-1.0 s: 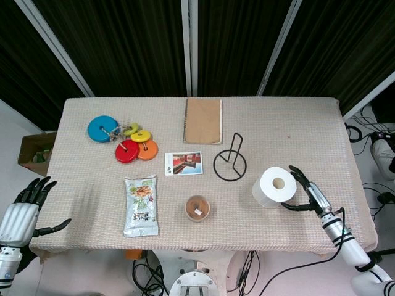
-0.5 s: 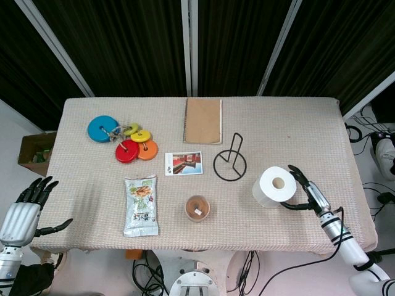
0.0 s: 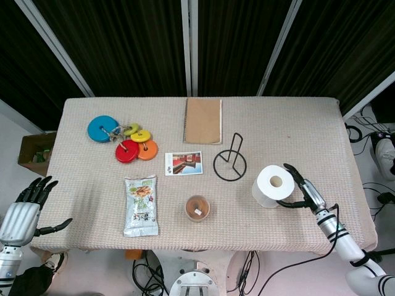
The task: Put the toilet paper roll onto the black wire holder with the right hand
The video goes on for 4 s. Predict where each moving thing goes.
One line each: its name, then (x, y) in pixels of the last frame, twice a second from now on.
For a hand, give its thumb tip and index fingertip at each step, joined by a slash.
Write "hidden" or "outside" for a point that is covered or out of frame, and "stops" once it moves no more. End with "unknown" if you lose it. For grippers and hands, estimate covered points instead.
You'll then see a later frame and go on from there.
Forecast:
white toilet paper roll: (273, 186) (273, 187) (284, 174) (283, 151) (252, 131) (243, 132) (240, 141) (234, 160) (234, 155)
right robot hand: (276, 201)/(284, 164) (274, 202)/(282, 168) (284, 192)/(295, 154) (284, 175)/(300, 128) (253, 154)/(267, 107) (244, 152)/(257, 109) (241, 157)/(252, 120) (243, 164)/(251, 123) (276, 183)/(285, 137)

